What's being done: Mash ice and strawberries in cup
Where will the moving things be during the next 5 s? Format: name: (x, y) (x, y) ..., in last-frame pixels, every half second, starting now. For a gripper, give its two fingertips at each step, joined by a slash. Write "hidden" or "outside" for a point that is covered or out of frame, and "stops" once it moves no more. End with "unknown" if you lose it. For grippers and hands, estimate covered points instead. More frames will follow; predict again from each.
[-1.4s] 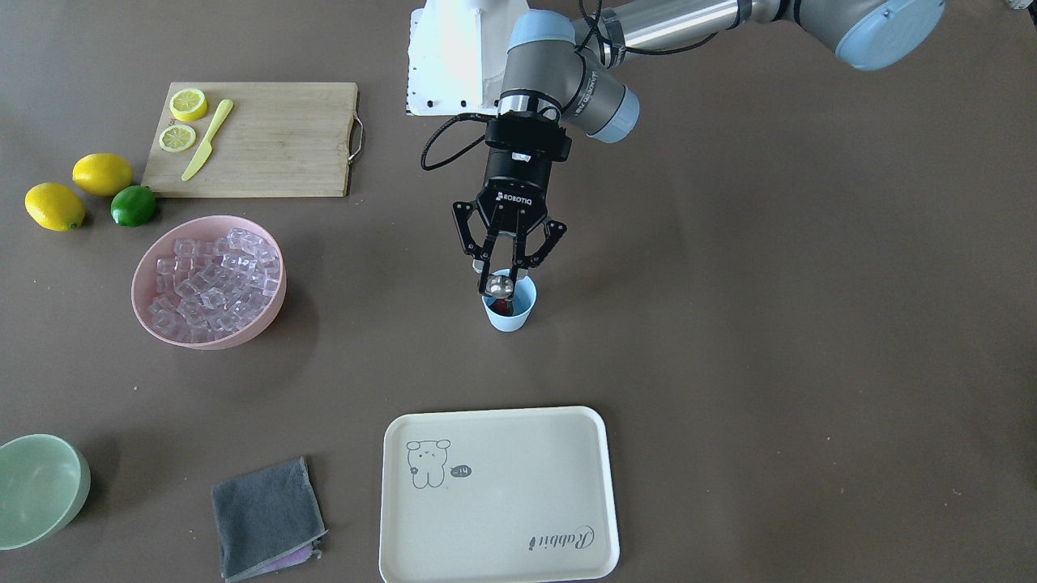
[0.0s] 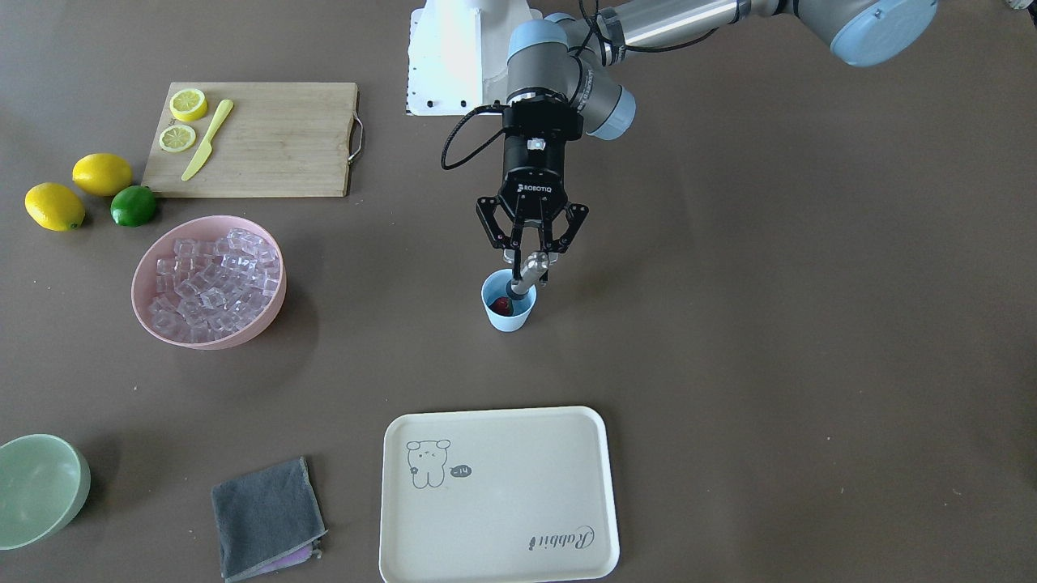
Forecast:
steel muddler with black tip: (528, 277) (524, 261) (519, 244) (518, 247) (521, 267) (537, 282) (578, 286) (618, 290) (727, 279) (855, 261) (878, 254)
robot's left gripper: (541, 284)/(518, 282) (542, 280)/(521, 279) (530, 250)/(506, 248) (527, 247)/(504, 245) (530, 272)/(508, 271) (536, 287)/(515, 287) (525, 273)/(502, 271) (580, 288)/(555, 283) (743, 300)/(723, 294) (868, 275)/(852, 272) (908, 253)/(881, 250)

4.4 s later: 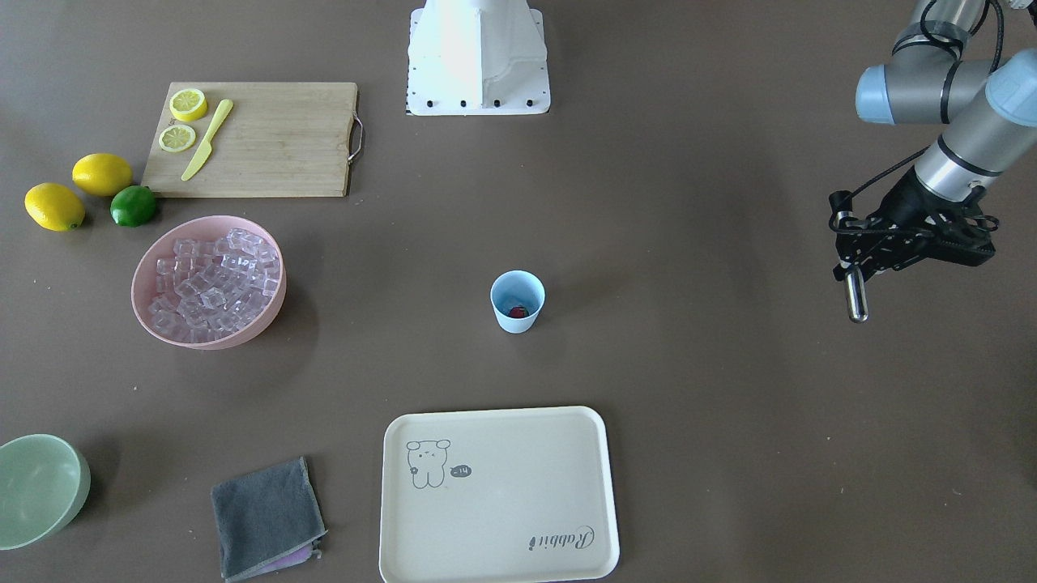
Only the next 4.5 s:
steel muddler with black tip: (851, 262) (873, 255) (889, 253) (901, 254) stops
robot's left gripper: (850, 281)/(833, 278) (900, 254)/(880, 251) (933, 268)/(881, 262) outside/(986, 265) outside outside outside outside outside outside

